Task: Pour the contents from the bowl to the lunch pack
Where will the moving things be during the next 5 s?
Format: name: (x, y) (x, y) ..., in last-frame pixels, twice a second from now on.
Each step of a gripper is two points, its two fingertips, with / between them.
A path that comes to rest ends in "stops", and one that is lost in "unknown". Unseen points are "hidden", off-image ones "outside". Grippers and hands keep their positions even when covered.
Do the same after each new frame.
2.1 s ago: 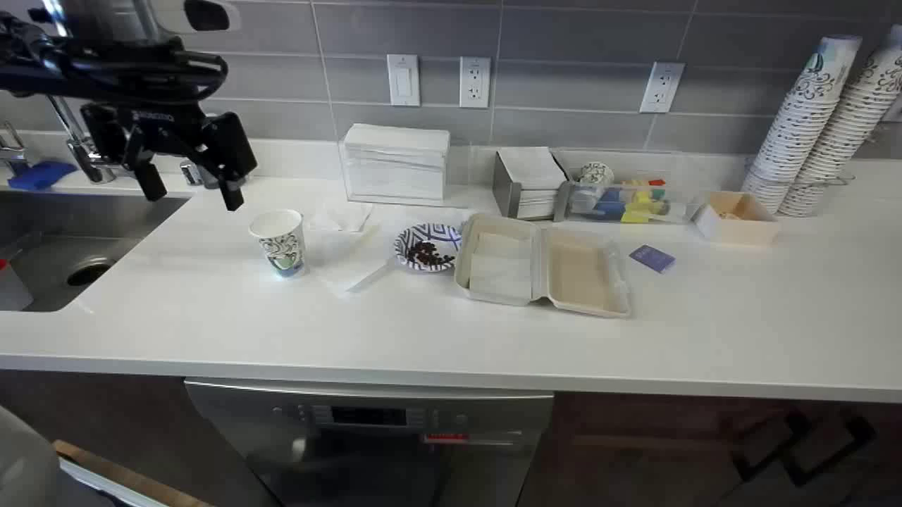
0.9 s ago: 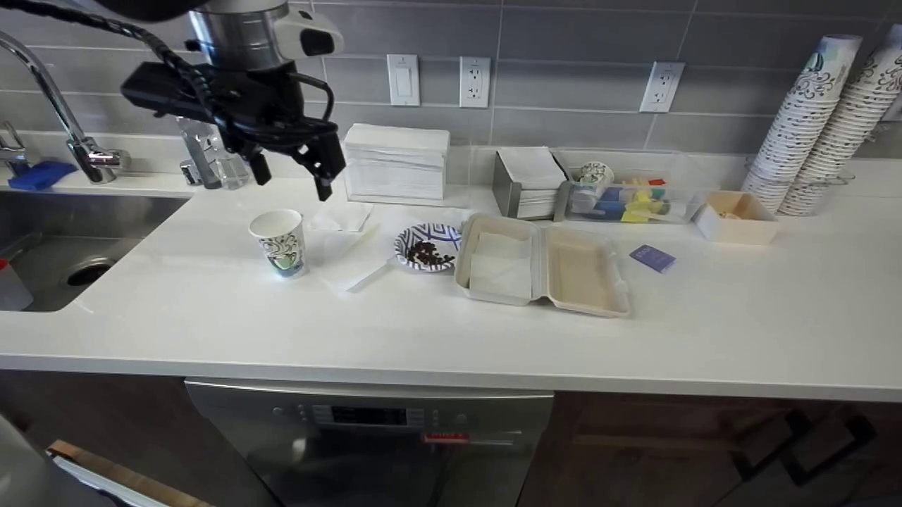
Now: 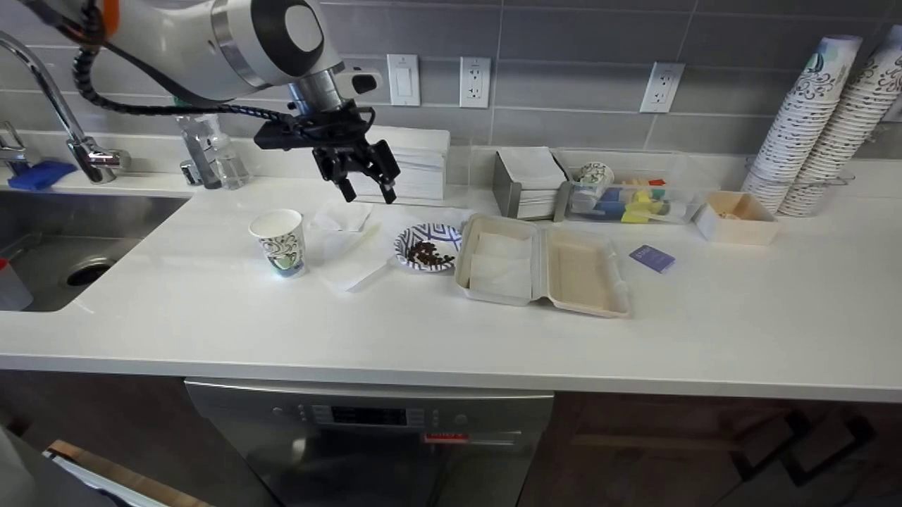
blue-patterned paper bowl: (428, 246) (428, 246) (428, 246) (428, 246) (428, 246) (429, 247) (429, 247) (430, 248) (429, 243) (427, 235) (424, 228)
dark brown beans: (428, 255) (428, 255) (428, 255) (428, 255) (428, 255) (429, 255) (429, 255) (430, 255) (428, 250) (424, 243) (420, 236)
gripper: (392, 201)/(355, 200) (404, 209)/(369, 209) (405, 210)/(370, 210) (411, 213)/(376, 212) (423, 225)/(391, 225) (417, 238)/(401, 237) (418, 242)/(402, 242) (419, 245)/(407, 245) (415, 244)/(410, 244) (412, 238)/(410, 238) (405, 225)/(403, 225)

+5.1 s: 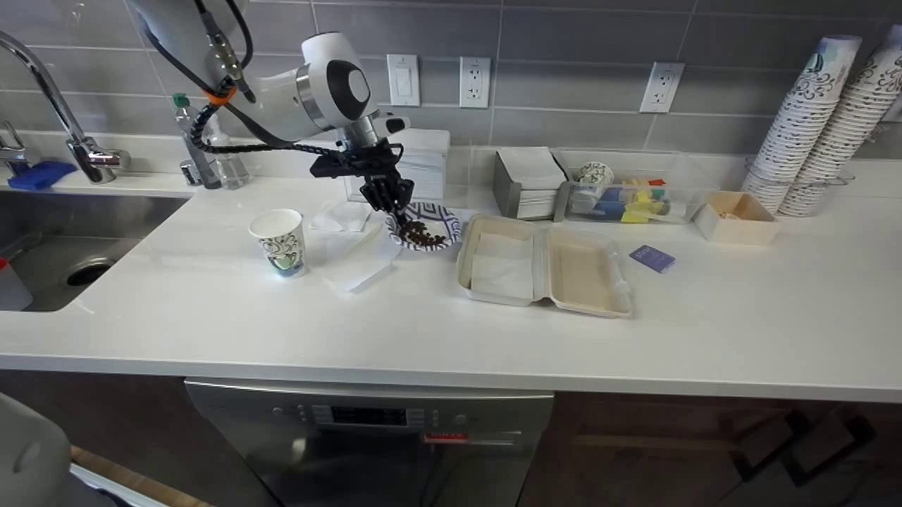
blue-patterned paper bowl: (424, 227) (427, 216) (444, 215) (455, 217) (458, 212) (460, 211) (467, 210) (470, 206) (475, 203) (479, 201) (483, 199)
dark brown beans: (420, 235) (423, 225) (439, 223) (453, 225) (461, 223) (463, 223) (469, 224) (475, 221) (478, 219) stops
gripper: (404, 224)/(402, 224) (403, 212)/(400, 212) (424, 214)/(422, 214) (430, 210)/(426, 210) (432, 202)/(429, 201) (432, 198)/(429, 197) (443, 195)/(440, 194) (448, 191)/(445, 189) (449, 186)/(446, 183) (455, 179)/(452, 176) (464, 177)/(461, 175)

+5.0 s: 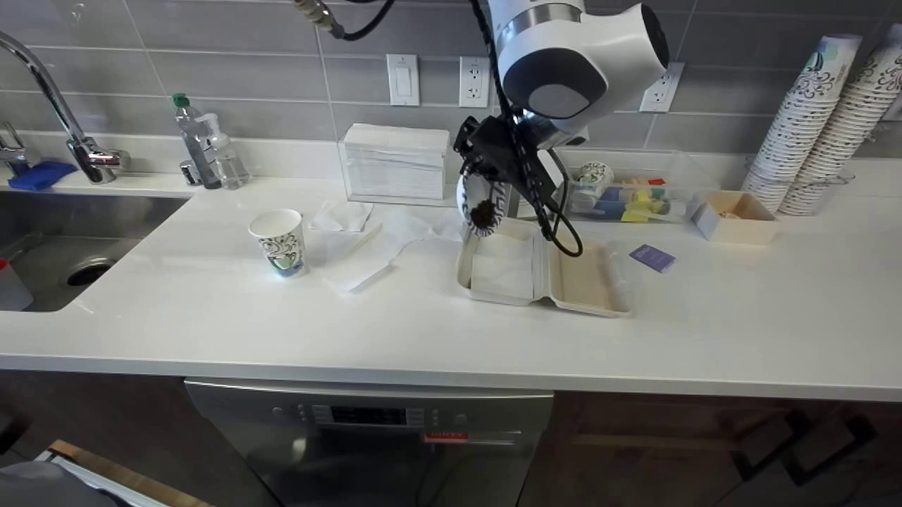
blue-patterned paper bowl: (483, 199) (483, 197) (480, 193) (479, 190) (480, 186) (481, 183) (483, 189) (460, 185) (445, 197) (440, 205) (435, 214)
dark brown beans: (483, 215) (483, 215) (483, 223) (486, 235) (490, 246) (494, 257) stops
gripper: (464, 177)/(461, 175) (465, 178)/(463, 175) (466, 175)/(464, 172) (469, 171)/(467, 168) (474, 171)/(472, 168) (479, 161)/(478, 158) (479, 173)/(478, 170) (441, 167)/(438, 165) (421, 191)/(417, 190) (413, 204)/(410, 204) (410, 206)/(407, 206)

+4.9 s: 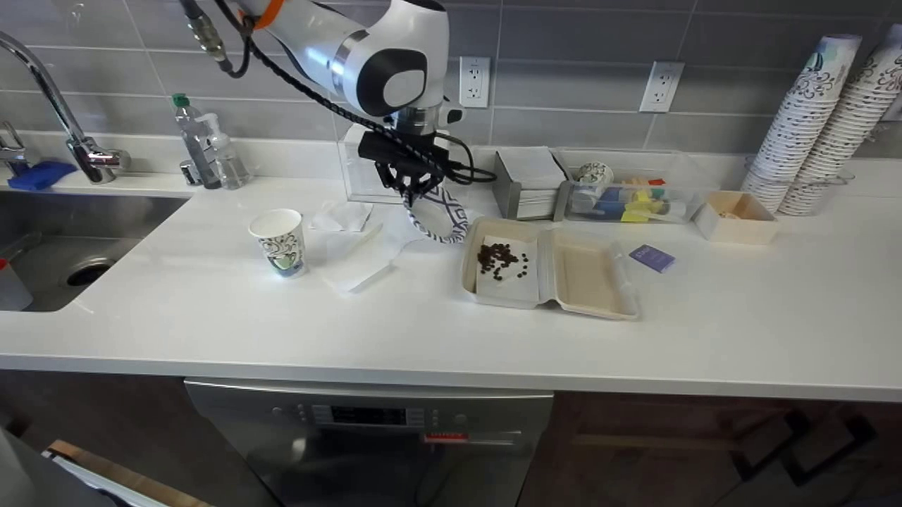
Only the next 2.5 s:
blue-patterned paper bowl: (435, 213) (432, 220) (430, 227) stops
gripper: (411, 206)/(408, 205) (408, 214)/(405, 213) (407, 222)/(405, 222) (409, 222)/(393, 221) (391, 186)/(350, 184) (413, 186)/(367, 176)

